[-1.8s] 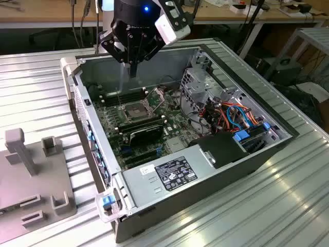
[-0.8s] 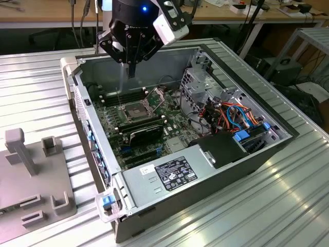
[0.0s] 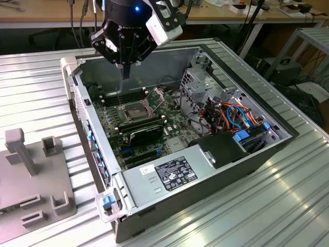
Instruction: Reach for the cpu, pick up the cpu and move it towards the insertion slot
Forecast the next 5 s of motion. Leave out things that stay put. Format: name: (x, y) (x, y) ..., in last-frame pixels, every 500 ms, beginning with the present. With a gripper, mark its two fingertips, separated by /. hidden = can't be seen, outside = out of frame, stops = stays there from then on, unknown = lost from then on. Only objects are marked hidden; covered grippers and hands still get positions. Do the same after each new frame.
black robot gripper: (124, 79)/(128, 78) (120, 79)/(123, 79) (115, 80)/(119, 80) (111, 81)/(114, 80) (106, 82)/(110, 81) (101, 83)/(105, 82) (96, 83)/(100, 83) (92, 84)/(96, 84) (86, 85)/(90, 84) (81, 86)/(85, 85) (75, 87)/(79, 86)

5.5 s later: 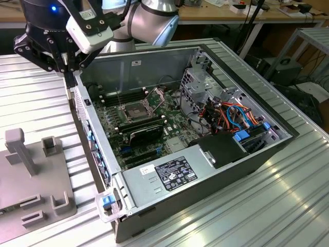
black robot gripper: (69, 88)/(73, 87) (63, 89)/(68, 88) (57, 90)/(62, 89) (51, 91)/(55, 90) (44, 92)/(48, 91) (36, 94)/(41, 92) (27, 95)/(32, 94) (18, 96)/(23, 95) (8, 98)/(12, 96) (0, 99)/(2, 98) outside

